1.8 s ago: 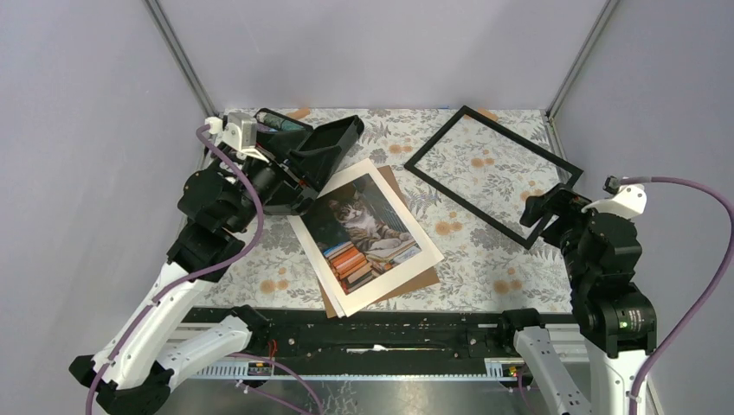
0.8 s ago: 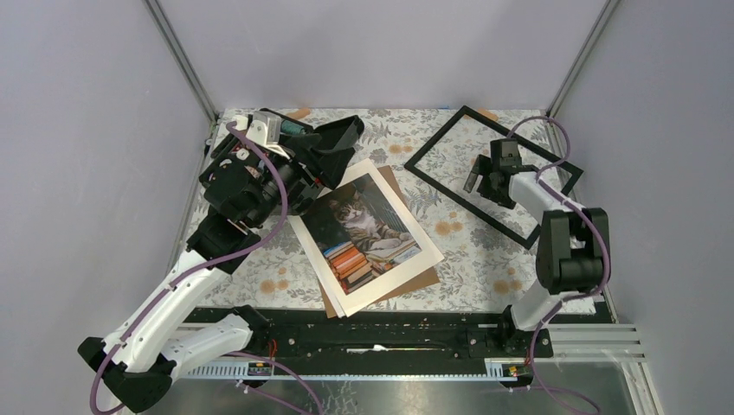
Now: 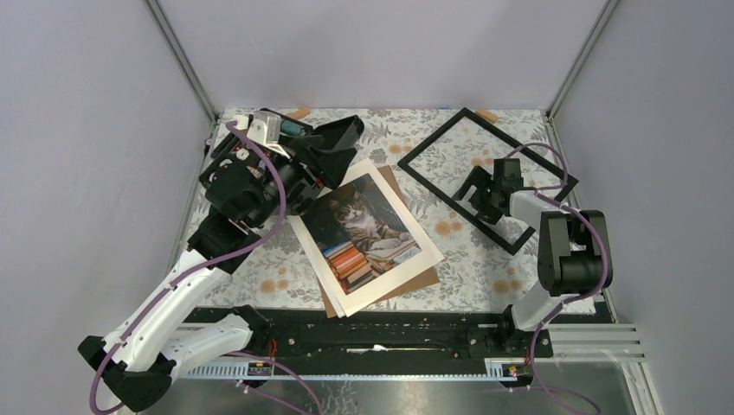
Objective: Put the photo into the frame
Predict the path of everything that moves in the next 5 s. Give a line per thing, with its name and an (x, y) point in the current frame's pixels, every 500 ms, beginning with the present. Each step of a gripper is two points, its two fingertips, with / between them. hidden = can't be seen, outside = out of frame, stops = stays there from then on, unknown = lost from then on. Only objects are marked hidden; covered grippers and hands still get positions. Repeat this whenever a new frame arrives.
robot's left gripper: (325, 136)/(355, 147) (349, 182)/(374, 190) (370, 262)/(397, 272) (359, 275)/(387, 280) (367, 280)/(394, 281) (370, 280)/(397, 280) stops
robot's right gripper: (453, 197)/(475, 214) (449, 204)/(475, 216) (430, 255)/(452, 268) (426, 256)/(445, 267) (423, 255)/(441, 265) (419, 252)/(433, 265) (424, 242)/(432, 259) (431, 240)/(437, 259) (434, 258)/(457, 272) (422, 256)/(440, 267) (422, 254)/(433, 271)

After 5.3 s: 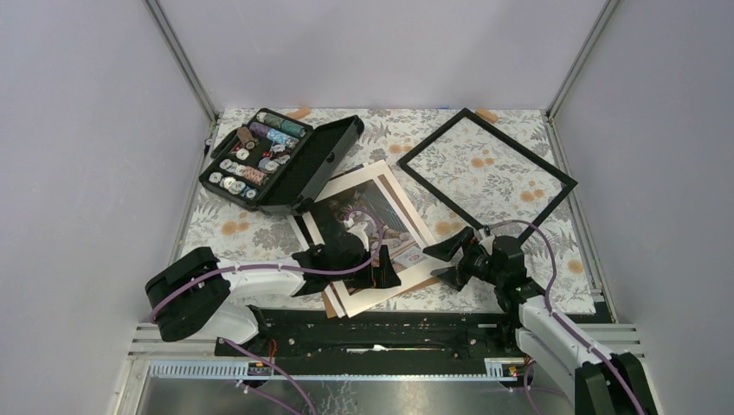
clear glass pane: (372, 236) (369, 237) (370, 237) (373, 236) (386, 225) (421, 201) (464, 184) (472, 183) stops
robot's left gripper: (375, 282)/(400, 282) (377, 282)/(401, 282) (385, 284)/(409, 283) (385, 283)/(410, 283) (385, 270)/(410, 275) (380, 249)/(404, 257) (360, 248)/(385, 256) (362, 224)/(393, 234) (378, 220)/(407, 217) (403, 210)/(429, 203) (408, 213)/(430, 204)
robot's right gripper: (424, 250)/(430, 270) (433, 243)/(436, 260) (425, 248)/(430, 259) (426, 246)/(429, 251) (429, 246)/(429, 246) (451, 210)/(451, 210) (491, 184)/(491, 184) (504, 183)/(504, 183) (505, 179)/(505, 179) (504, 178)/(507, 182) (492, 187)/(497, 200)

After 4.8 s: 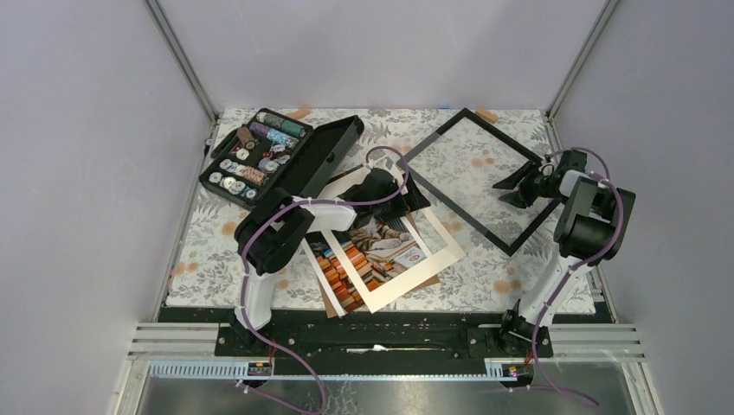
clear glass pane: (473, 181) (473, 181) (473, 181) (476, 180) (483, 177) (483, 178) (483, 178) (483, 178) (483, 178) (485, 177) (488, 173)
robot's left gripper: (407, 213)/(429, 203) (411, 215)/(431, 204) (416, 219)/(437, 210) (415, 152)/(440, 145) (405, 134)/(432, 130) (404, 147)/(429, 143) (410, 157)/(432, 149) (411, 158)/(432, 148) (410, 158)/(432, 151) (396, 147)/(420, 142) (392, 147)/(416, 141)
robot's right gripper: (494, 185)/(499, 196) (485, 191)/(488, 203) (487, 197)/(487, 197) (498, 179)/(498, 179) (518, 166)/(518, 166) (523, 177)/(523, 177) (520, 174)/(523, 183) (509, 191)/(510, 206) (512, 196)/(512, 196) (515, 193)/(515, 193) (521, 189)/(521, 189)

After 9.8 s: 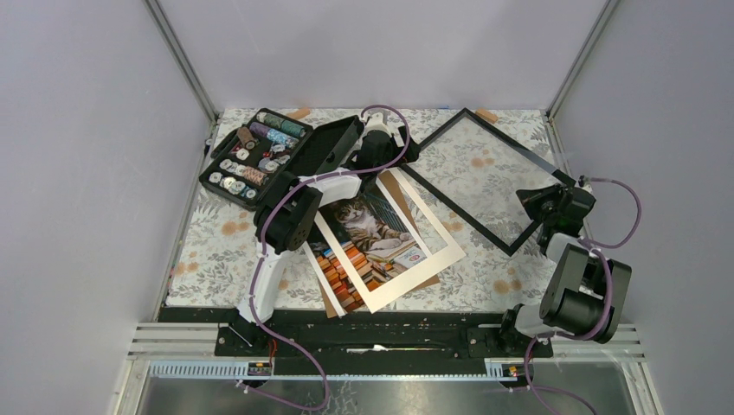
robot's left gripper: (393, 151)/(417, 145) (393, 151)/(417, 145) (393, 151)/(417, 145) (393, 151)/(417, 145) (393, 151)/(417, 145) (394, 151)/(418, 145) (394, 151)/(418, 146) (409, 154)/(434, 150) (421, 183)/(447, 182) (405, 187)/(432, 186) (369, 188)/(393, 205)
robot's right gripper: (518, 190)/(518, 190) (519, 191)/(519, 191) (519, 191)/(519, 191) (517, 190)/(521, 194) (519, 187)/(528, 200) (527, 189)/(547, 211) (519, 187)/(539, 207) (525, 163)/(548, 183) (525, 191)/(545, 208) (484, 198)/(508, 208) (467, 199)/(487, 204)

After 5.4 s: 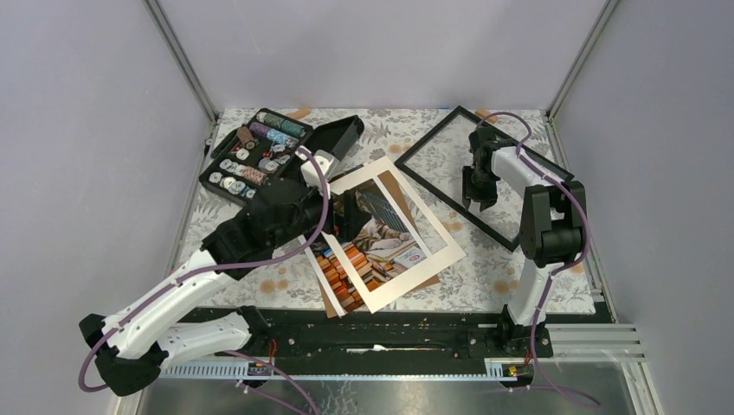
robot's right gripper: (467, 208)/(480, 209) (470, 213)/(482, 213) (469, 214)/(481, 214) (466, 217)/(479, 217) (467, 217)/(479, 217) (467, 217)/(480, 217) (467, 218)/(480, 217) (474, 214)/(484, 214) (456, 218)/(458, 218) (444, 208)/(458, 210) (468, 201)/(489, 203)

